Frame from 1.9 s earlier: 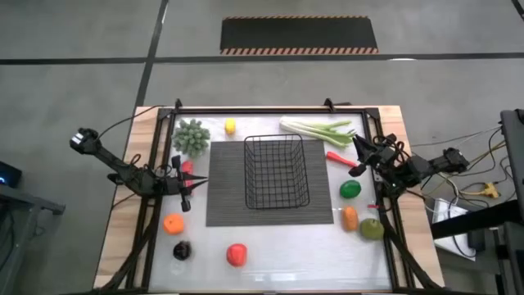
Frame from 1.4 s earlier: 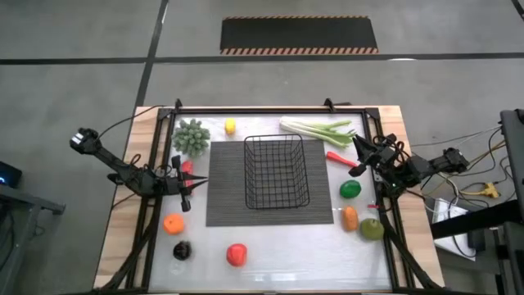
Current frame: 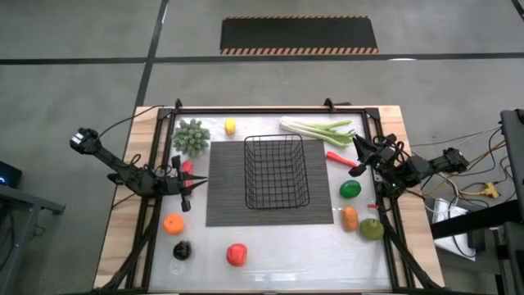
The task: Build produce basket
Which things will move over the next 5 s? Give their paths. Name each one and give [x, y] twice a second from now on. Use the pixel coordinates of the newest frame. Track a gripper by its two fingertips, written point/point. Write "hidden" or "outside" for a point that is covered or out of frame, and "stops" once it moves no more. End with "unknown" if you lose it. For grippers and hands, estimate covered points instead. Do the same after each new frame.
robot's left gripper: [208, 180]/[209, 181] [208, 180]/[209, 181] [208, 180]/[209, 181] [208, 180]/[208, 181] [192, 172]/[192, 174] [197, 174]/[197, 175] [235, 206]/[235, 208] [238, 251]/[238, 253] [237, 248]/[238, 259] stops

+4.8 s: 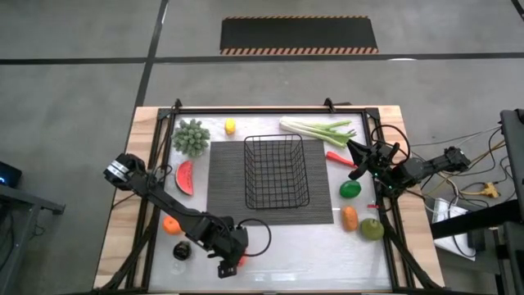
red apple: [237, 255] [237, 255] [237, 255] [237, 255] [237, 255] [237, 255] [239, 249] [247, 226] [258, 206] [261, 192] [261, 185]
robot's left gripper: [235, 246]/[236, 262] [237, 241]/[237, 257] [236, 241]/[236, 258] [236, 241]/[237, 262] [237, 241]/[237, 263] [237, 244]/[237, 261] [240, 241]/[239, 256] [245, 218]/[243, 234] [251, 191]/[255, 209] [251, 183]/[257, 200] [251, 174]/[257, 189]
robot's right gripper: [345, 145]/[346, 143] [345, 145]/[346, 143] [345, 145]/[346, 144] [345, 145]/[346, 144] [344, 145]/[345, 144] [344, 145]/[345, 144] [344, 146]/[345, 144] [343, 154]/[344, 152] [336, 169]/[336, 166] [302, 175]/[302, 172] [283, 191]/[283, 172]

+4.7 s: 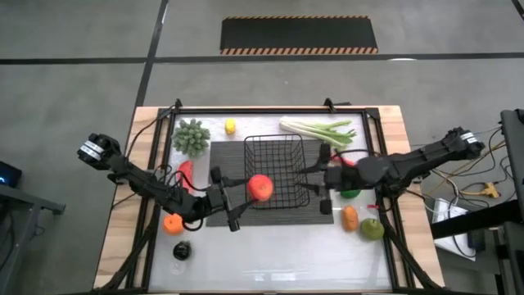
red apple: [260, 188] [261, 184] [262, 179] [265, 177] [268, 176] [271, 174] [272, 169] [270, 161] [262, 157] stops
robot's left gripper: [251, 181]/[256, 197] [251, 173]/[258, 188] [252, 172]/[258, 187] [253, 174]/[259, 190] [252, 171]/[259, 190] [252, 169]/[260, 188] [241, 155]/[253, 177] [230, 149]/[244, 171] [219, 143]/[234, 164] stops
robot's right gripper: [294, 181]/[294, 173] [276, 193]/[276, 169] [267, 189]/[268, 164] [263, 189]/[264, 167] [264, 188]/[265, 167] [270, 184]/[272, 164] [279, 180]/[283, 162] [265, 167]/[273, 153] [257, 162]/[266, 151] stops

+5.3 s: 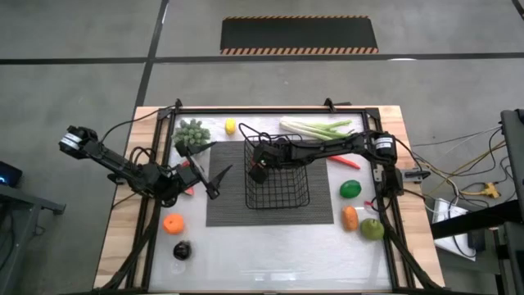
robot's left gripper: [217, 143]/[231, 164] [219, 146]/[232, 168] [233, 160]/[242, 183] [237, 166]/[246, 185] [237, 172]/[247, 186] [212, 197]/[224, 211] [178, 220]/[183, 241] [167, 213]/[173, 232] [168, 213]/[173, 230] [169, 218]/[173, 230] [205, 218]/[211, 231]
robot's right gripper: [256, 164]/[267, 152] [260, 161]/[271, 148] [282, 189]/[285, 168] [300, 221]/[295, 198] [306, 220]/[300, 197] [306, 220]/[300, 197] [306, 220]/[300, 197] [306, 221]/[300, 198] [306, 220]/[300, 198] [306, 220]/[300, 198] [316, 215]/[310, 192]

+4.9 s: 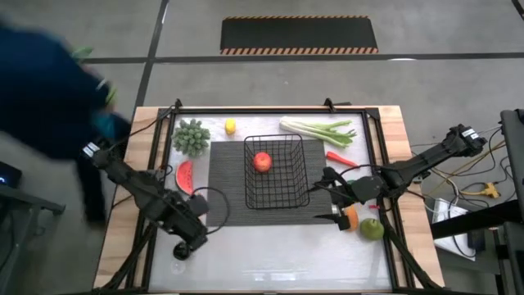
orange: hidden [269, 204] [275, 188] [274, 176] [268, 176] stops
robot's left gripper: [191, 220]/[197, 232] [254, 207]/[255, 222] [276, 175]/[276, 189] [276, 169]/[277, 181] [269, 172]/[270, 183] [267, 169]/[267, 181] [266, 168]/[266, 182] [275, 168]/[275, 184] [286, 186]/[284, 204] [265, 176]/[266, 195] [247, 156]/[251, 175]
robot's right gripper: [313, 216]/[307, 194] [322, 213]/[316, 190] [330, 210]/[323, 188] [334, 207]/[327, 185] [334, 207]/[327, 185] [334, 207]/[327, 185] [333, 207]/[327, 185] [329, 205]/[324, 183] [318, 210]/[314, 188] [305, 196]/[305, 181] [302, 141]/[303, 137]

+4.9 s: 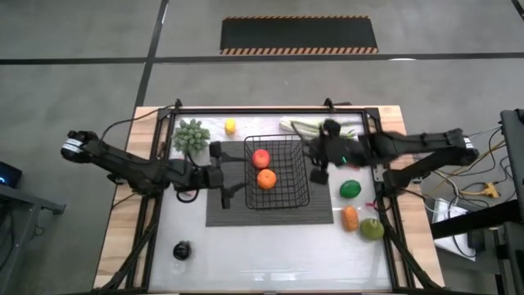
bunch of green onions: [318, 131] [318, 131] [318, 131] [318, 131] [318, 131] [317, 126] [315, 113] [310, 124] [309, 141] [314, 166] [299, 158]
robot's left gripper: [250, 160]/[253, 179] [236, 141]/[242, 159] [227, 138]/[234, 155] [222, 137]/[229, 153] stops
robot's right gripper: [302, 151]/[304, 145] [307, 114]/[308, 110] [310, 122]/[313, 110] [309, 131]/[311, 120] [309, 133]/[311, 123] [309, 128]/[310, 125] [306, 107]/[307, 105] [295, 114]/[295, 111] [303, 140]/[301, 137] [320, 185]/[316, 183] [294, 163]/[291, 160]

